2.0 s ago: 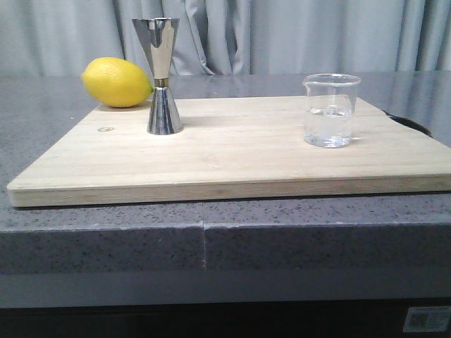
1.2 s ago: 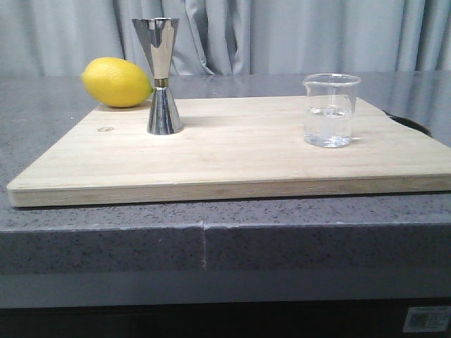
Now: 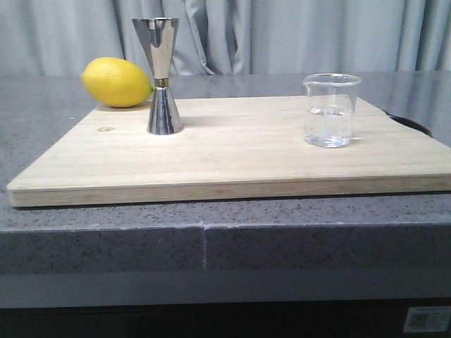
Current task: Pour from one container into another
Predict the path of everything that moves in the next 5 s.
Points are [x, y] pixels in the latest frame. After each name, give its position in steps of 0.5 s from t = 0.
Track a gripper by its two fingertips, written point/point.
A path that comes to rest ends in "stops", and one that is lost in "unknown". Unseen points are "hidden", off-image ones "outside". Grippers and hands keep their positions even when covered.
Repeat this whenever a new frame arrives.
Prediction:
robot's left gripper: outside outside outside outside outside outside outside [83, 22]/[87, 15] [115, 42]/[118, 40] [145, 50]/[149, 49] [168, 74]/[173, 75]

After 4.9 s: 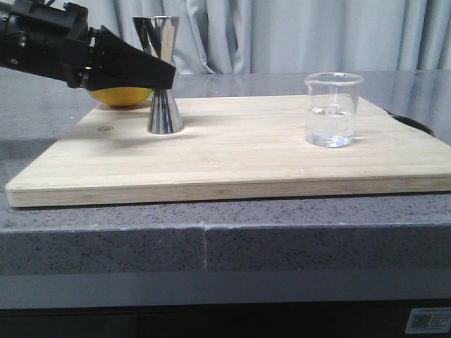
steel double-cone jigger: [161, 75] [161, 75] [161, 75] [161, 75] [160, 74] [159, 70] [156, 54] [172, 61] [174, 56] stops
robot's left gripper: [163, 75]/[168, 76] [178, 70]/[183, 72] [184, 99]/[189, 101] [185, 98]/[189, 99] [186, 98]/[188, 99] [186, 94]/[189, 95] [185, 72]/[186, 73] [204, 83]/[205, 85] [202, 79]/[203, 81] [201, 74]/[202, 76] [202, 73]/[202, 75]
robot's right gripper: outside outside outside outside outside outside outside outside [411, 7]/outside outside [434, 60]/outside

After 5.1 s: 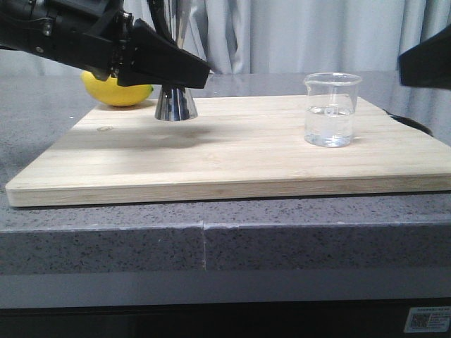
robot's right gripper: [418, 70]/outside [355, 101]/[418, 86] [316, 122]/[372, 108] [304, 121]/[359, 108] [298, 108]/[353, 96] [293, 117]/[347, 104] [287, 111]/[340, 98] [289, 112]/[327, 102] [289, 112]/[326, 102] [293, 111]/[322, 103] [293, 111]/[322, 103]

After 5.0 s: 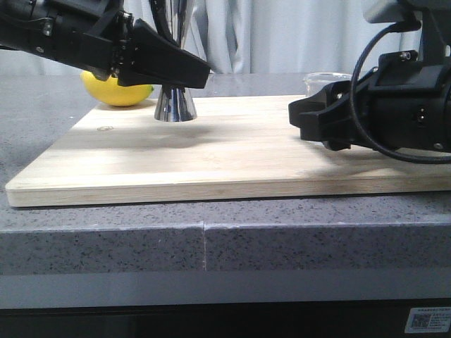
steel double-cone jigger: [173, 54] [173, 54] [173, 54] [173, 54] [173, 54] [175, 54] [178, 55] [179, 55] [183, 56] stops
small clear glass beaker: [330, 110] [330, 108] [327, 100] [316, 82] [299, 54] [285, 30] [274, 8] [263, 2] [259, 1] stops
robot's left gripper: [202, 73]/[202, 75] [202, 73]/[202, 75] [202, 73]/[202, 75] [202, 73]/[202, 75] [202, 73]/[202, 75] [202, 73]/[202, 75] [206, 73]/[206, 75] [208, 73]/[209, 76] [211, 74]/[211, 76] stops
robot's right gripper: [293, 111]/[322, 103] [293, 109]/[321, 101] [290, 107]/[318, 99] [274, 82]/[301, 73] [258, 61]/[284, 50] [263, 21]/[290, 9] outside outside outside outside outside

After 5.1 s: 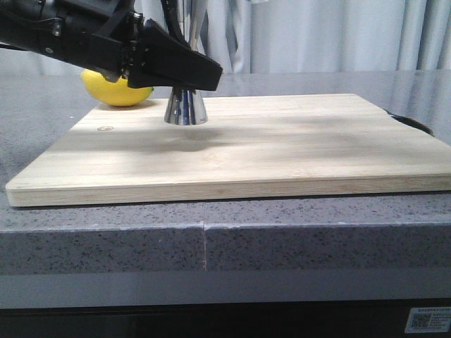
steel double-cone jigger: [185, 56] [192, 58] [192, 58] [193, 58] [198, 59] stops
robot's left gripper: [215, 74]/[215, 77] [221, 75]/[221, 77] [221, 75]/[221, 77] [221, 75]/[221, 77] [227, 76]/[227, 78] stops

